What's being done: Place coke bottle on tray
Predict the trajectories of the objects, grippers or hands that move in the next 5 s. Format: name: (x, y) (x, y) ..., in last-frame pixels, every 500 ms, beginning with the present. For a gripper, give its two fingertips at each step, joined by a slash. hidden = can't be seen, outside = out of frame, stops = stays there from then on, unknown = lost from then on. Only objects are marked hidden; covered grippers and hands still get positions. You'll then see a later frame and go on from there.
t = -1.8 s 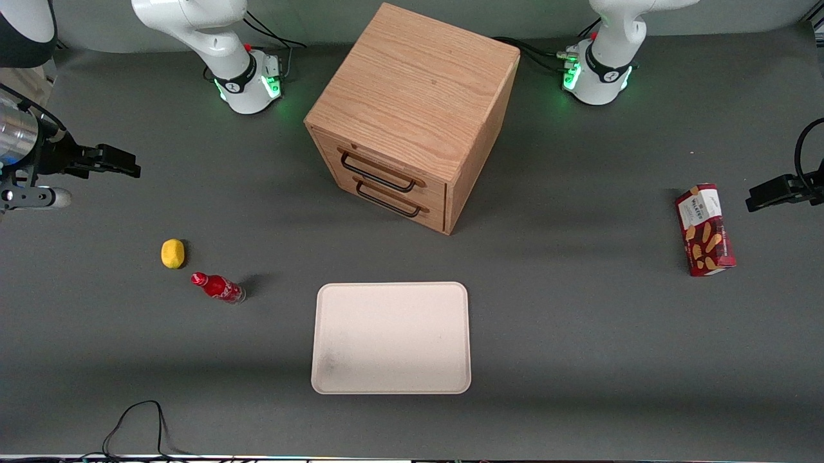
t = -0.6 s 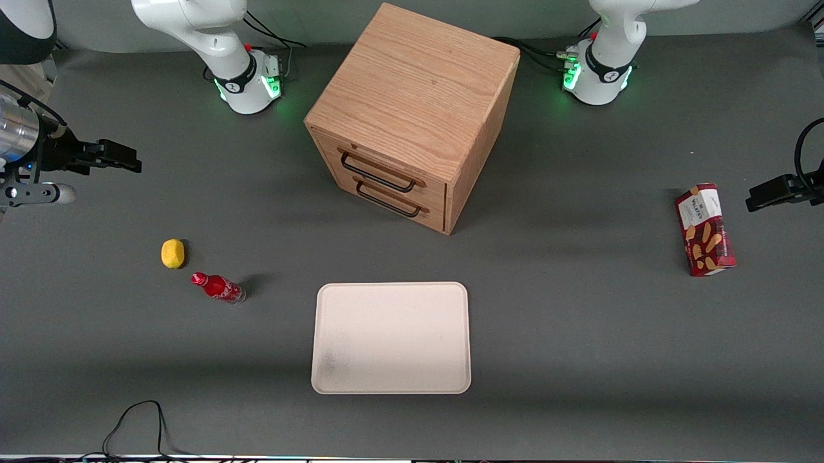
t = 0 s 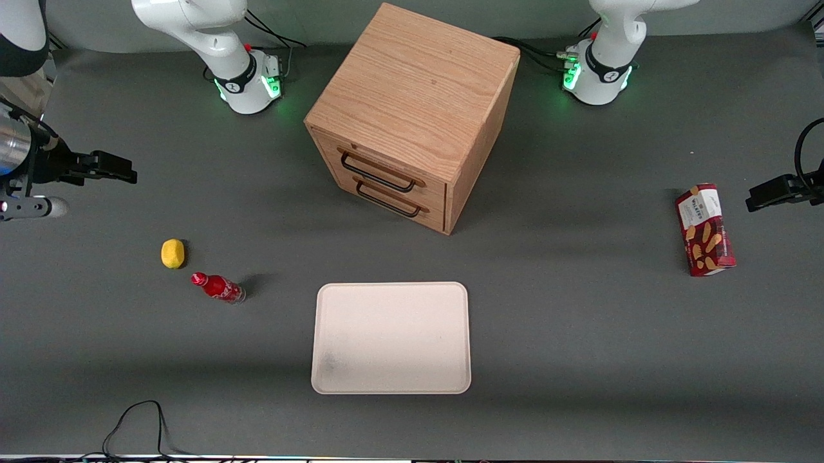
red coke bottle: (220, 288) (220, 288) (220, 288) (220, 288) (220, 288) (220, 288) (220, 288) (220, 288) (220, 288) (211, 280) (181, 256)
gripper: (86, 181)/(134, 179) (94, 204)/(142, 202) (119, 244)/(164, 241) (149, 280)/(191, 277) (156, 281)/(197, 278) (175, 287)/(213, 282) (185, 284)/(221, 278) (191, 281)/(217, 277) (198, 280)/(211, 278) (192, 274)/(205, 272) (151, 247)/(165, 245)

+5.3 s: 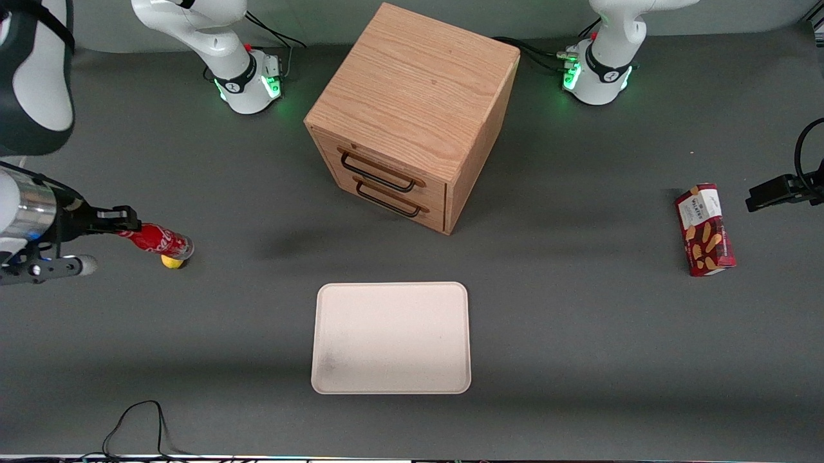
red coke bottle: (160, 240) (176, 257) (263, 313) (312, 340) (322, 347) stops
gripper: (124, 229)/(140, 227) (140, 246)/(156, 245) (239, 304)/(253, 306) (296, 326)/(309, 328) (306, 334)/(319, 336) (305, 337)/(320, 339) (291, 336)/(329, 342) (267, 317)/(307, 323) (219, 276)/(261, 277) (156, 218)/(199, 215) (122, 185)/(168, 183)

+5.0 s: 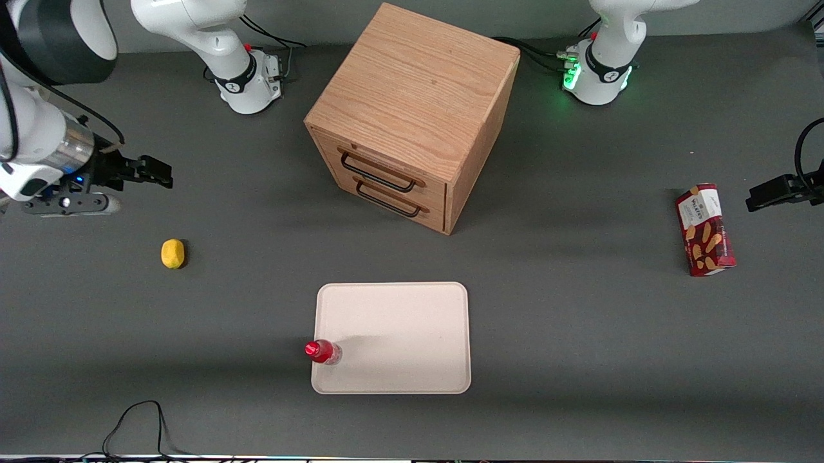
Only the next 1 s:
gripper: (124, 187)/(170, 184) (111, 183)/(157, 182) (102, 177)/(149, 175)

